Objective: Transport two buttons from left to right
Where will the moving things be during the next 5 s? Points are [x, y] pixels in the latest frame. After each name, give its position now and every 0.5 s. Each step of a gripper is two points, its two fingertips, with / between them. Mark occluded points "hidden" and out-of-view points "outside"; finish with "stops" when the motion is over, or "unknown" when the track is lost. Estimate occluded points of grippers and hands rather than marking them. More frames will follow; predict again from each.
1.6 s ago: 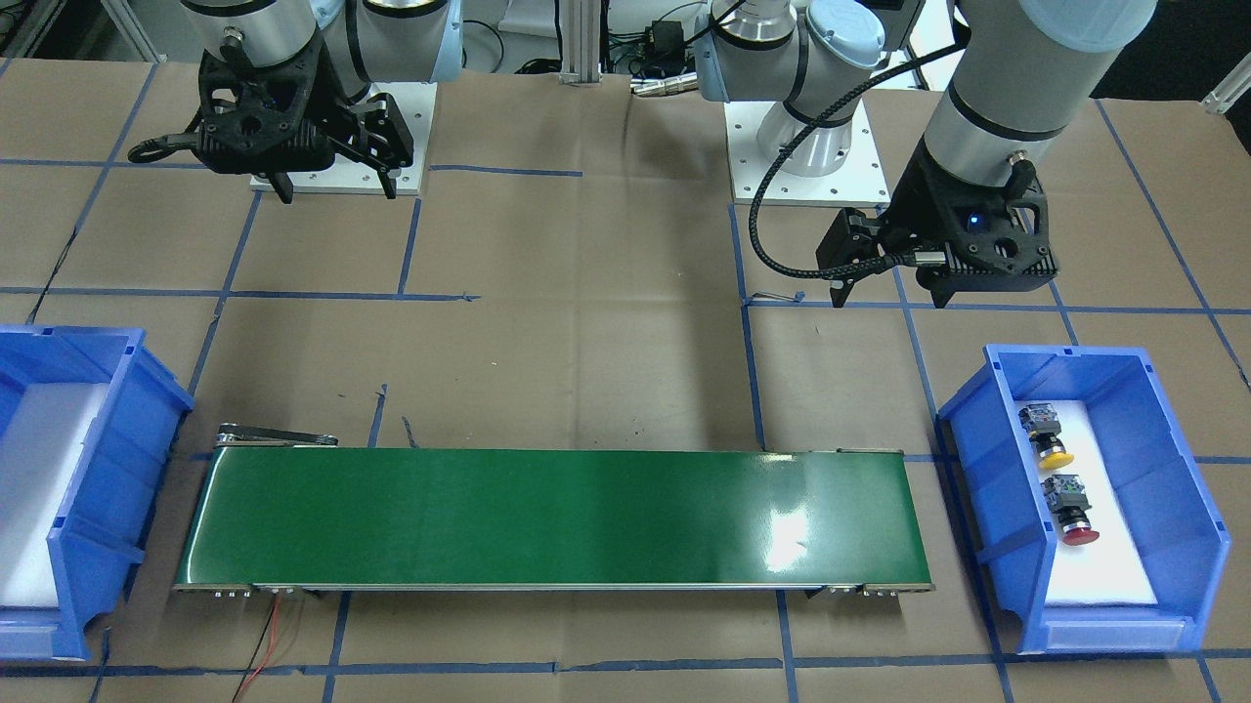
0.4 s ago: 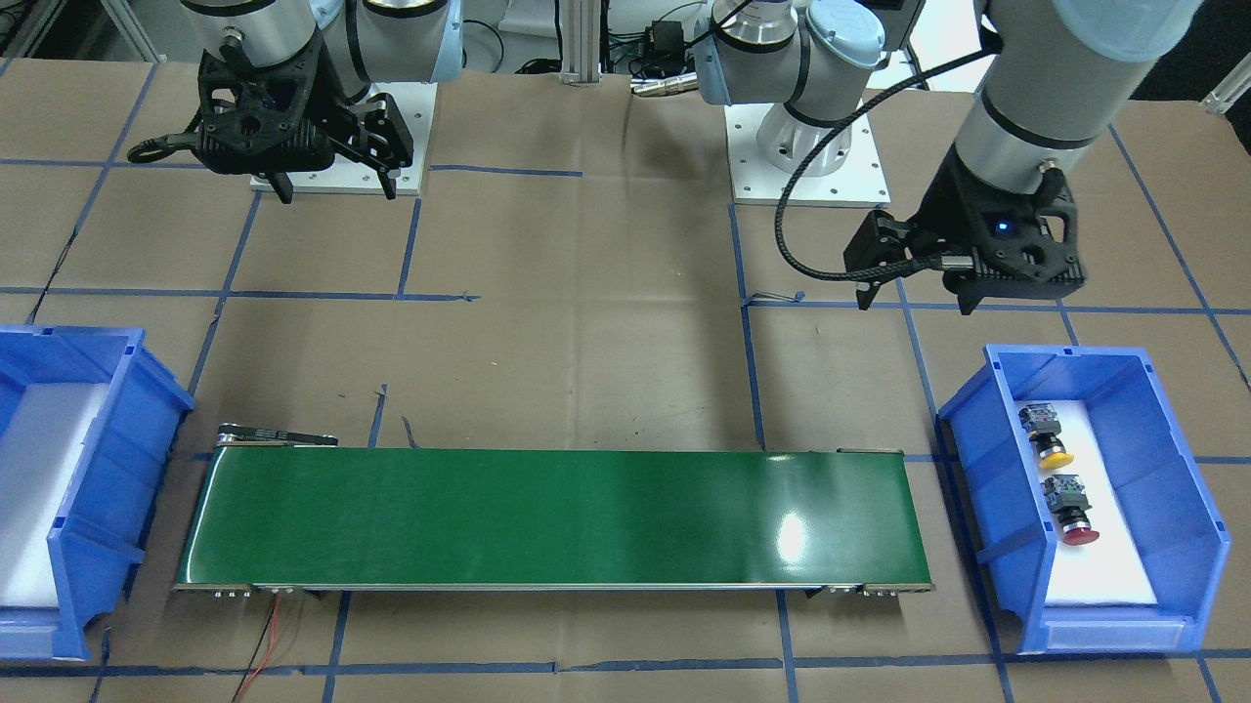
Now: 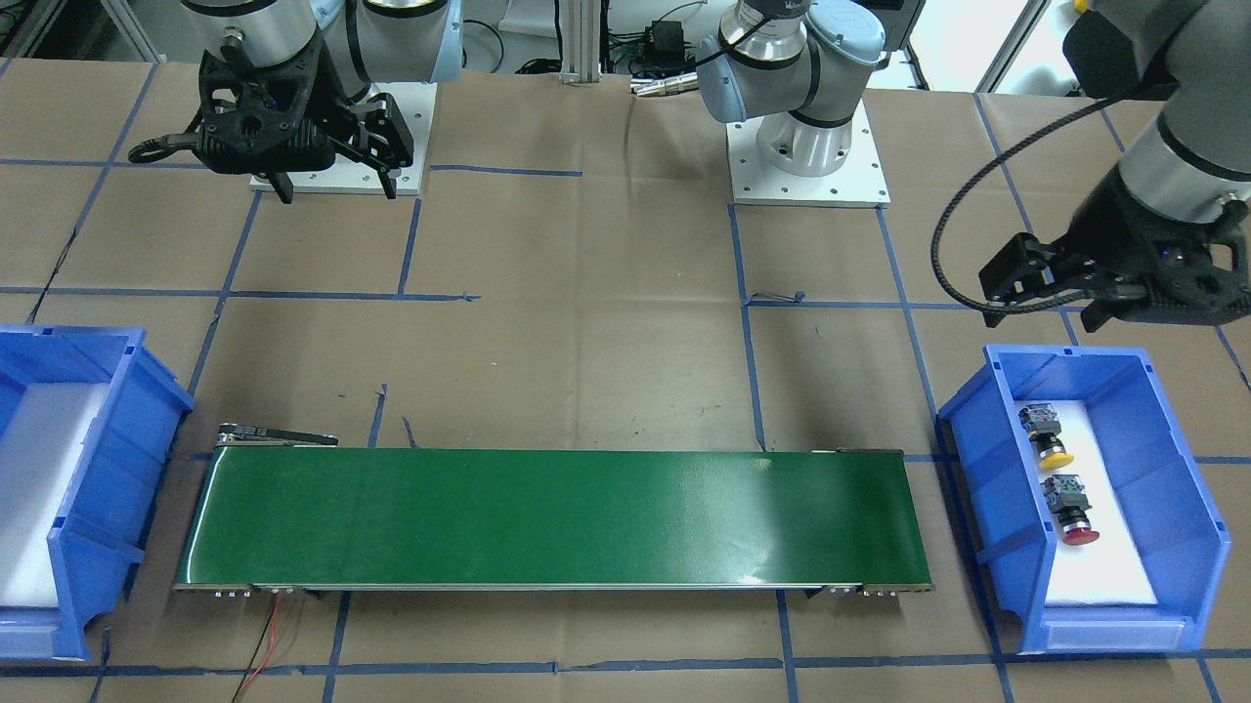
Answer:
yellow push button: [1046, 435] [1046, 435] [1046, 435] [1046, 435] [1046, 435] [1053, 437] [1061, 439] [1070, 441] [1131, 424] [1156, 422] [1027, 463]
robot's left gripper: [1078, 325]/[988, 321] [1170, 352]/[1088, 348] [1161, 388]/[1084, 385] [1118, 412]/[1047, 410] [1086, 419]/[1021, 419] [1072, 427]/[1008, 427] [1063, 434]/[1011, 434] [1067, 440]/[1039, 440] [1147, 420]/[1115, 420] [1155, 416]/[1120, 414] [1022, 460]/[984, 457]

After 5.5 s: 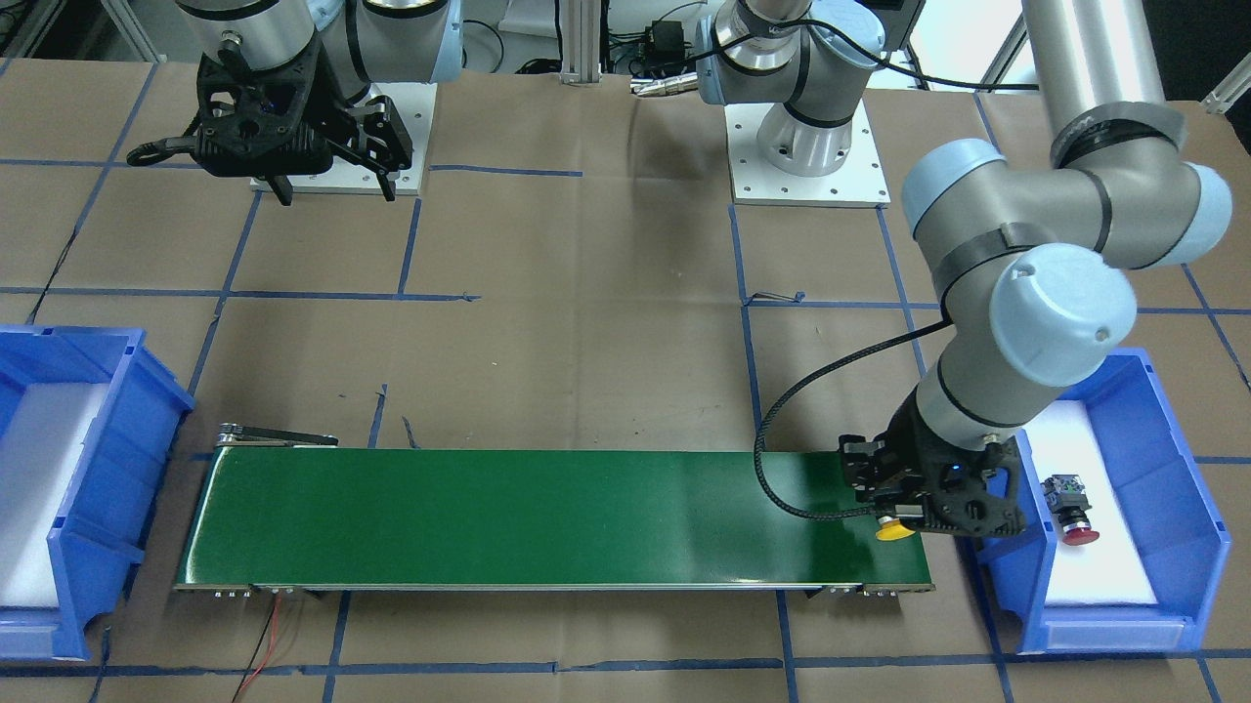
yellow push button: [887, 506] [855, 516] [823, 526] [791, 535] [770, 533] [749, 532] [728, 531] [707, 531] [689, 531] [669, 531] [650, 531]
robot's left gripper: [892, 497]/[855, 495] [827, 522]/[793, 519] [824, 526]/[786, 522] [861, 520]/[780, 512] [915, 462]/[827, 457] [962, 426]/[870, 423] [1088, 437]/[995, 434] [1176, 435]/[1087, 426] [1195, 452]/[1112, 444] [1172, 467]/[1093, 460] [1140, 480]/[1064, 473]

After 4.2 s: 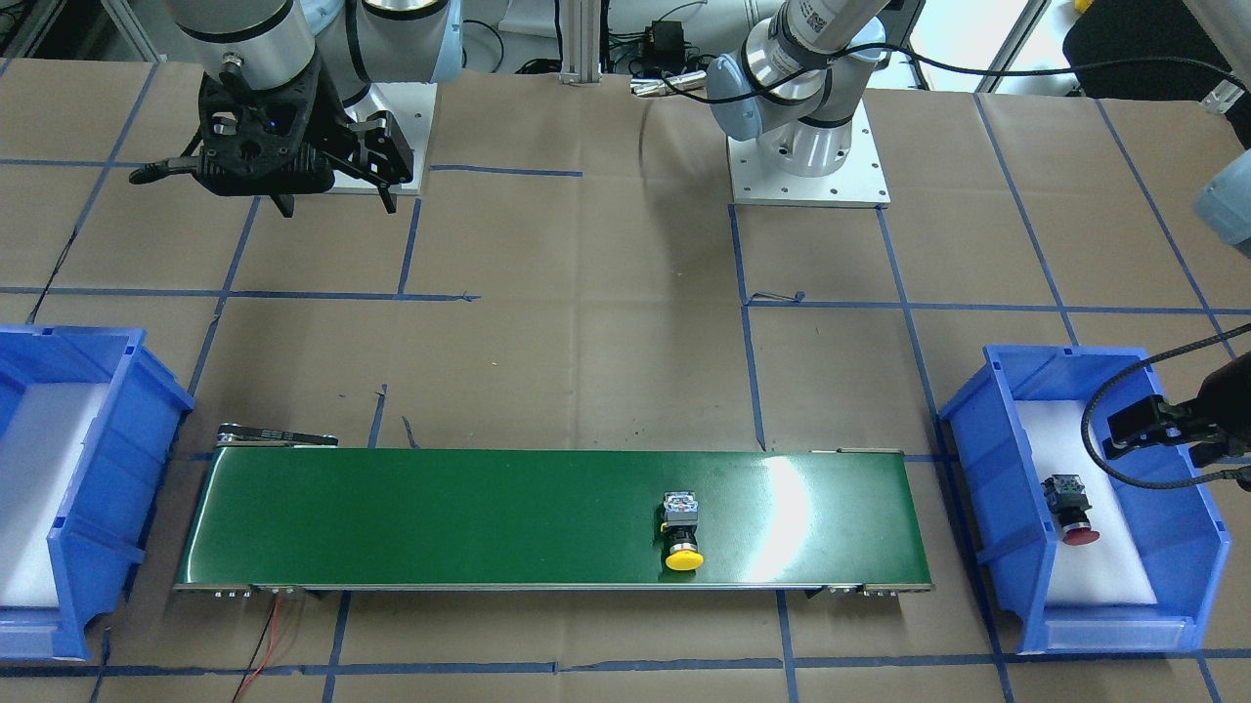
yellow push button: [680, 531] [661, 531] [641, 531] [622, 531] [606, 531] [589, 531] [571, 531] [551, 531] [533, 531] [515, 531] [497, 531]
red push button: [1069, 510] [1069, 510] [1069, 510] [1070, 510] [1077, 510] [1085, 510] [1113, 495] [1165, 465] [1124, 472] [1082, 480] [982, 488]
robot's left gripper: [1189, 459]/[1109, 452] [1156, 472]/[1078, 465] [1125, 488]/[1051, 481] [1103, 505]/[1032, 499] [1094, 517]/[1035, 511] [1091, 521]/[1060, 519] [1130, 502]/[1097, 499] [1180, 475]/[1144, 471] [1163, 480]/[1128, 477] [1093, 487]/[1057, 487] [969, 489]/[933, 493]

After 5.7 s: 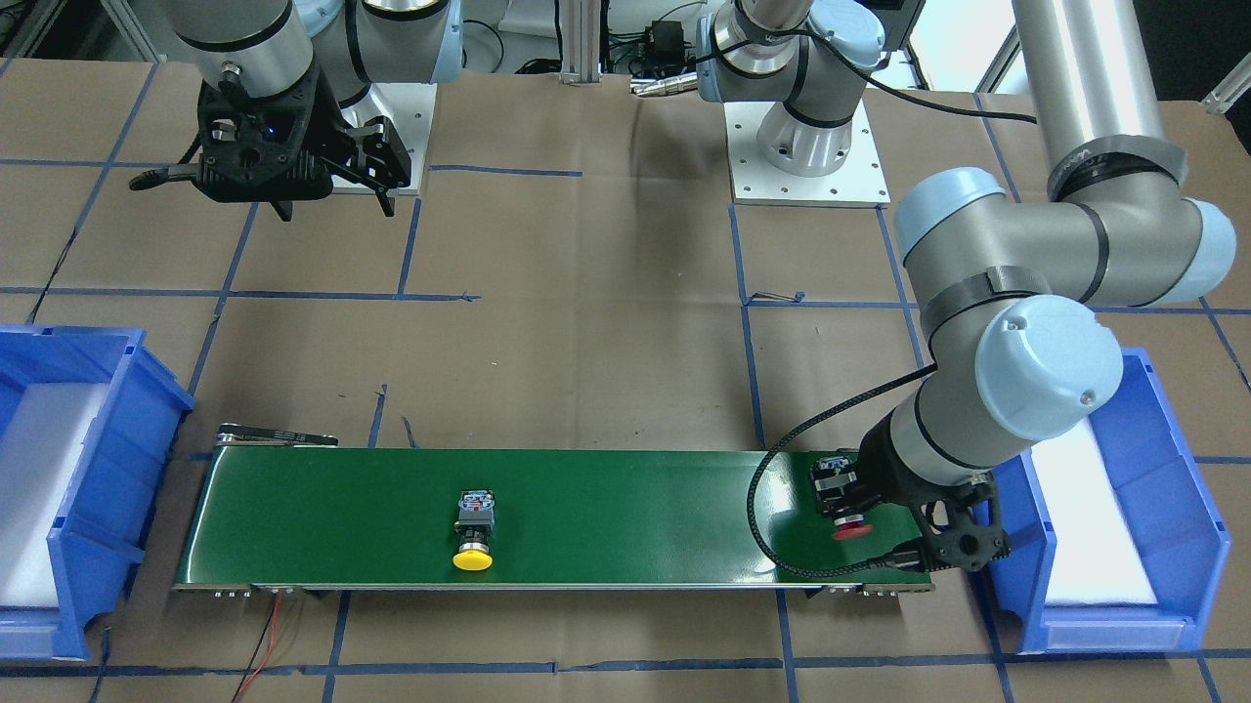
yellow push button: [473, 531] [455, 531] [437, 531] [411, 531] [390, 531] [372, 531] [348, 531] [263, 525] [137, 515] [42, 500] [38, 470]
red push button: [842, 498] [817, 516] [803, 517] [778, 517] [758, 517] [743, 517] [721, 517] [702, 517] [685, 517] [667, 517] [644, 517]
robot's left gripper: [850, 507]/[817, 512] [831, 522]/[800, 526] [853, 513]/[783, 522] [874, 465]/[793, 473] [900, 369]/[811, 369] [909, 300]/[816, 295] [910, 291]/[818, 285] stops
robot's right gripper: [388, 212]/[295, 215] [386, 264]/[292, 268] [383, 366]/[287, 370] [386, 445]/[297, 448] [420, 465]/[338, 471] [393, 500]/[312, 503] [394, 526]/[315, 527] [340, 533]/[301, 532] [170, 528]/[126, 524] outside outside

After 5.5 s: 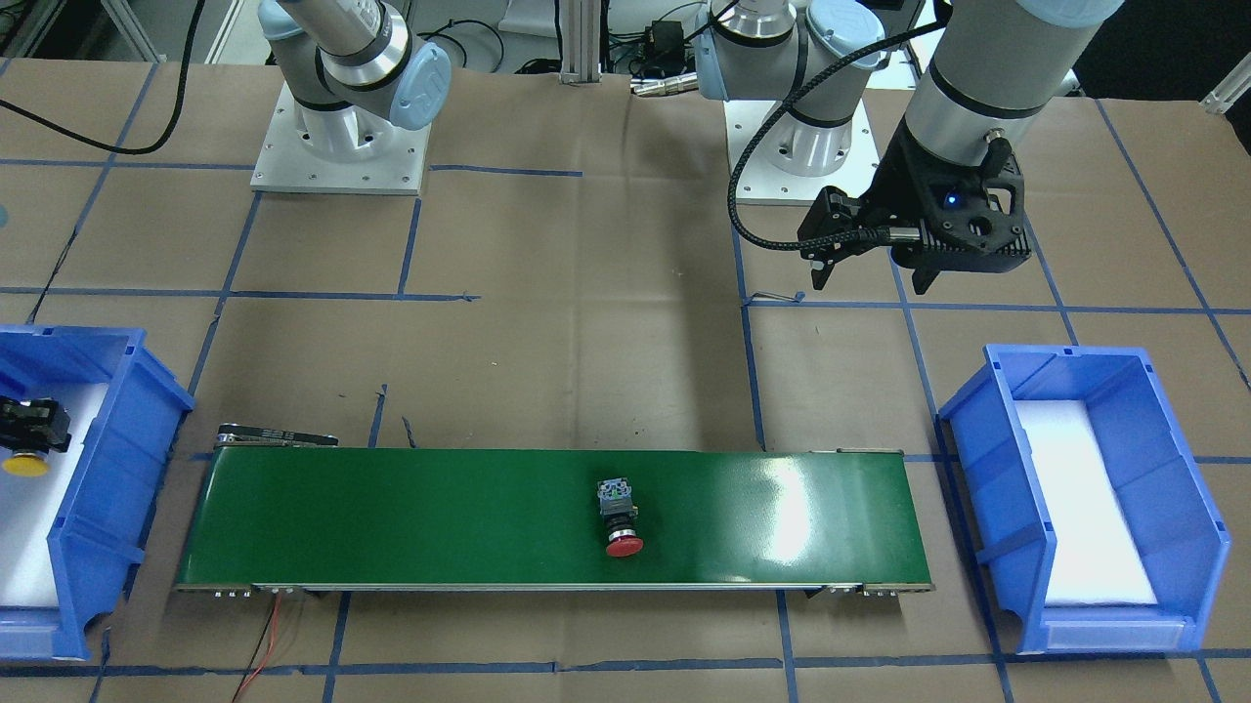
yellow push button: [33, 437] [51, 427] [68, 417] [74, 414] [74, 414] [74, 414] [74, 414] [74, 414] [74, 414] [74, 414] hidden
red push button: [620, 517] [599, 517] [578, 517] [556, 517] [533, 517] [512, 517] [490, 517] [468, 517] [447, 517] [430, 517] [406, 517]
robot's right gripper: [62, 442]/[27, 442] [86, 422]/[53, 421] [97, 415]/[65, 414] [100, 418]/[37, 416] [51, 418]/outside [96, 407]/[1, 393] [289, 390]/[190, 383] [334, 388]/[237, 384] [348, 408]/[255, 404] [356, 445]/[267, 442] [365, 484]/[280, 480]

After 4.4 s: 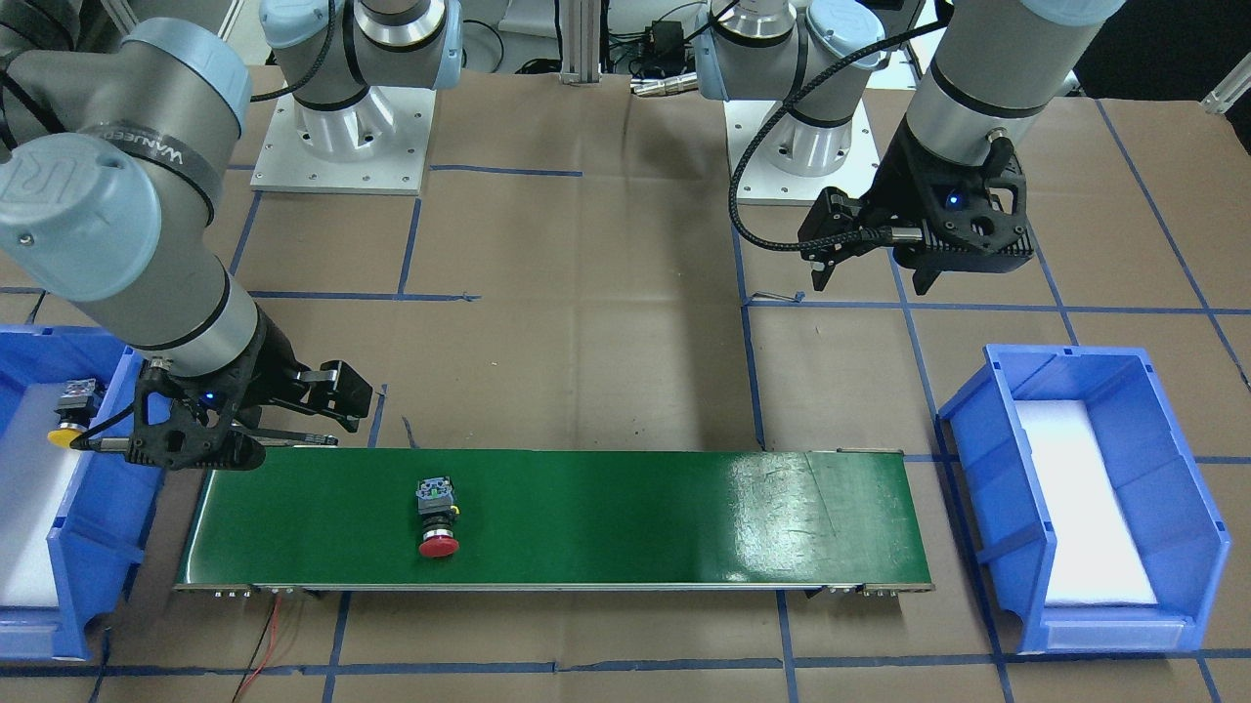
red push button: [436, 517] [412, 517] [388, 517] [355, 518] [307, 520] [258, 522] [196, 522] [118, 518] [39, 515] [8, 514] [16, 514]
robot's right gripper: [354, 432]/[265, 428] [361, 475]/[274, 471] [382, 514]/[299, 512] [392, 522]/[313, 521] [389, 509]/[316, 509] [323, 517]/[284, 517] [154, 491]/[110, 486] outside [6, 508]/outside [37, 511]/outside [55, 507]/[15, 511]

